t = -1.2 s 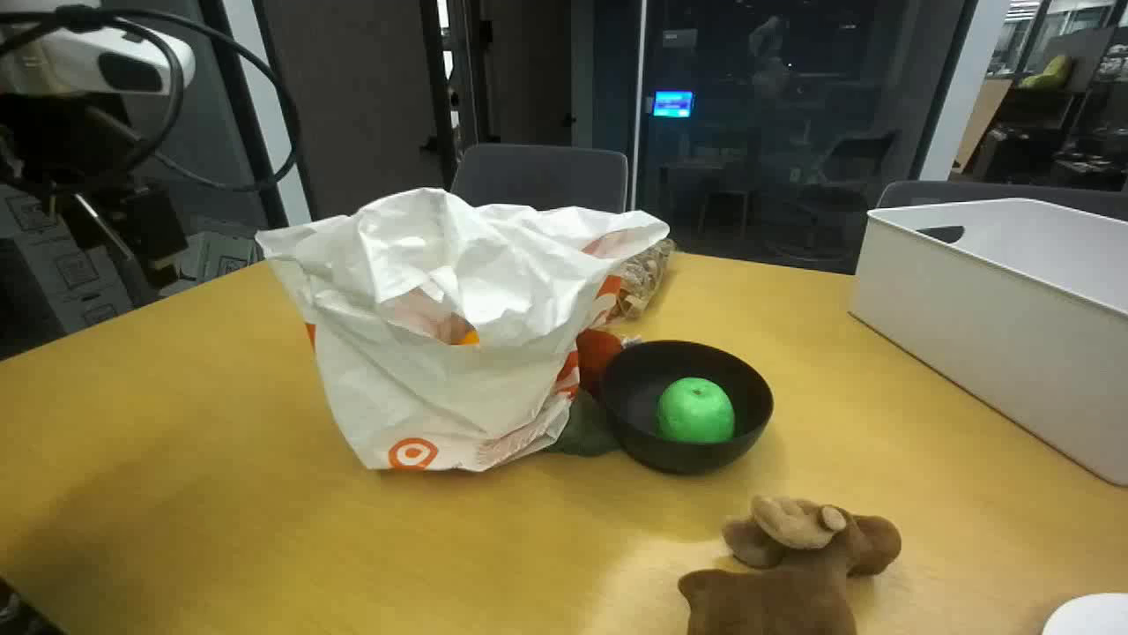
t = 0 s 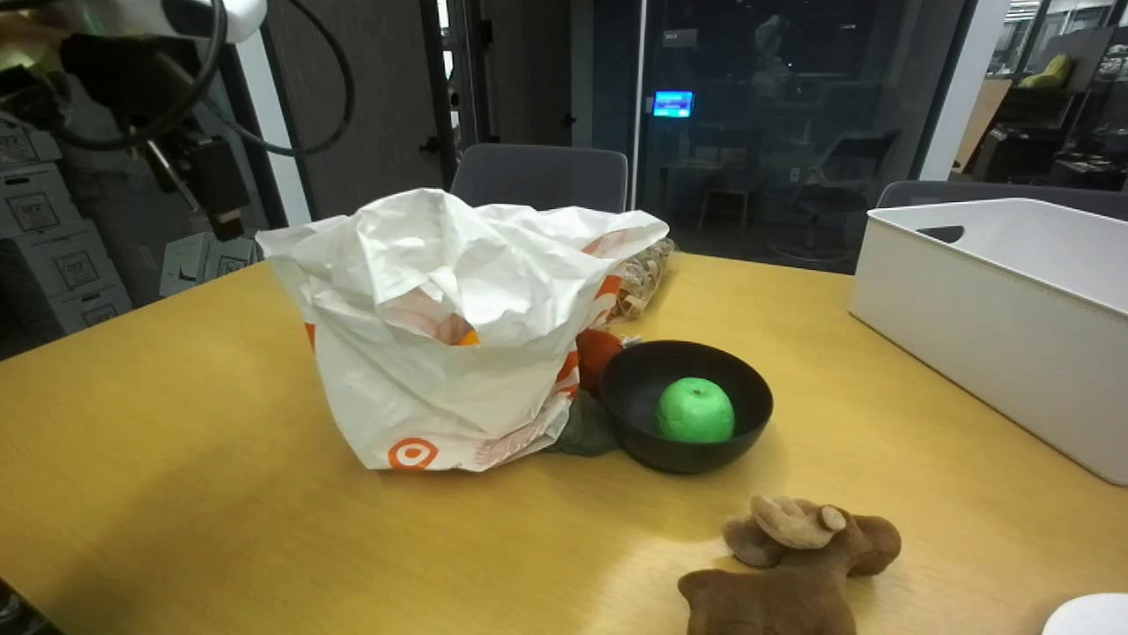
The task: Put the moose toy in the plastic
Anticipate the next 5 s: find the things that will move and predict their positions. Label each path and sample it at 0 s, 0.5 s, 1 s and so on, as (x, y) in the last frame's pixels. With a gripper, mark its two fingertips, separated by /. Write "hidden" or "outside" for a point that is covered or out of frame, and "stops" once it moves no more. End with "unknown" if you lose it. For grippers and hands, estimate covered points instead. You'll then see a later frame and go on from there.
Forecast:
brown plush moose: (788, 580) (788, 580) (788, 580) (788, 580) (788, 580) (788, 580) (788, 580) (788, 580) (827, 596) (871, 611) (949, 589)
white plastic bag: (455, 326) (455, 326) (455, 326) (455, 326) (455, 326) (455, 326) (461, 333) (468, 340) (477, 348) (479, 346) (485, 339)
black two-finger gripper: (231, 233)/(208, 220) (320, 163)/(297, 149) (414, 154)/(396, 115) (462, 361)/(498, 254) (516, 612)/(596, 441) (515, 571)/(579, 429) (600, 599)/(639, 489) (692, 633)/(704, 553) (768, 633)/(760, 593) (803, 633)/(791, 616) (906, 613)/(881, 586)

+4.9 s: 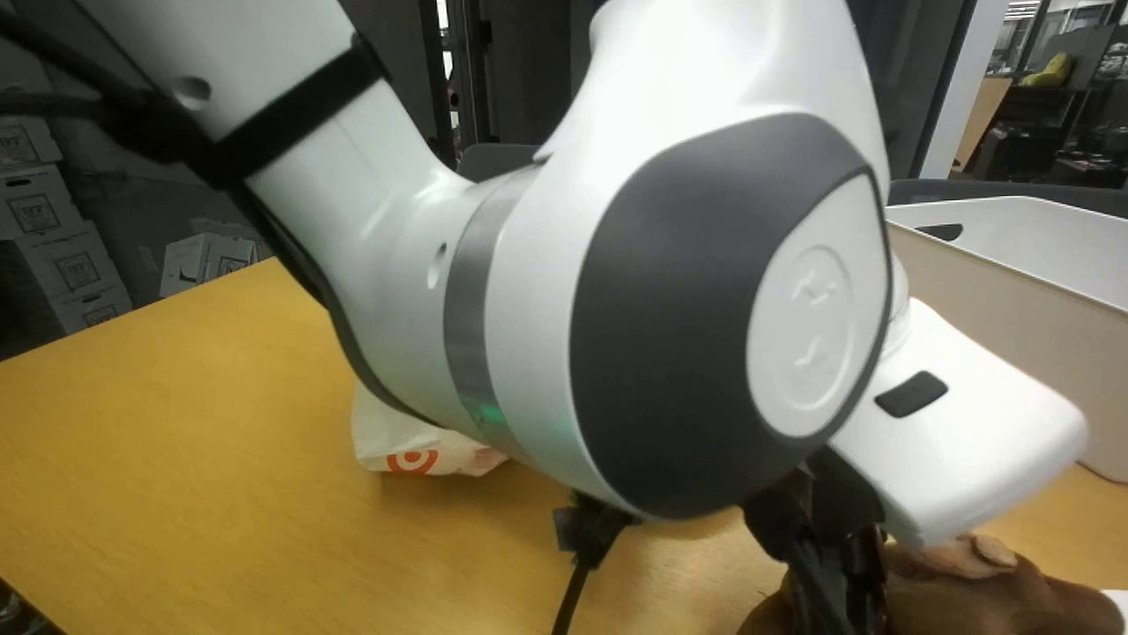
brown plush moose: (931, 610) (994, 511) (961, 168) (697, 121) (584, 241) (508, 288) (447, 325) (448, 319) (455, 333) (466, 358) (468, 370)
black two-finger gripper: (858, 633)/(839, 616) (1021, 534)/(983, 490) (943, 161)/(916, 141) (671, 129)/(664, 109) (553, 251)/(553, 227) (497, 298)/(501, 269) (437, 312)/(447, 283) (436, 298)/(448, 273) (447, 318)/(457, 294) (466, 322)/(464, 296) (475, 275)/(454, 250)

